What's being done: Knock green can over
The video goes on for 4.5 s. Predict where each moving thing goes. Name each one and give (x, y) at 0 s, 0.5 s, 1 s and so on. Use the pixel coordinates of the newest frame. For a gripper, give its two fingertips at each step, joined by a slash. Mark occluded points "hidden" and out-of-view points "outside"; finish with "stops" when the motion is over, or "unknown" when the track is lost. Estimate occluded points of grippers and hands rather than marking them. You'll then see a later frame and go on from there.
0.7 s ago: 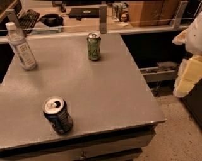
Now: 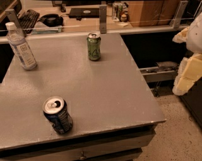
green soda can: (94, 47) (94, 47) (94, 47) (94, 47) (94, 47) (94, 47) (89, 48) (85, 50) (80, 58) (79, 71)
robot gripper: (177, 92)/(174, 40) (156, 81)/(158, 39) (135, 67)/(140, 36) (120, 60)/(127, 32) (107, 57)/(117, 33) (97, 58)/(107, 36) (86, 62)/(94, 40) (81, 59)/(87, 36) (79, 58)/(84, 36) (79, 59)/(83, 36)

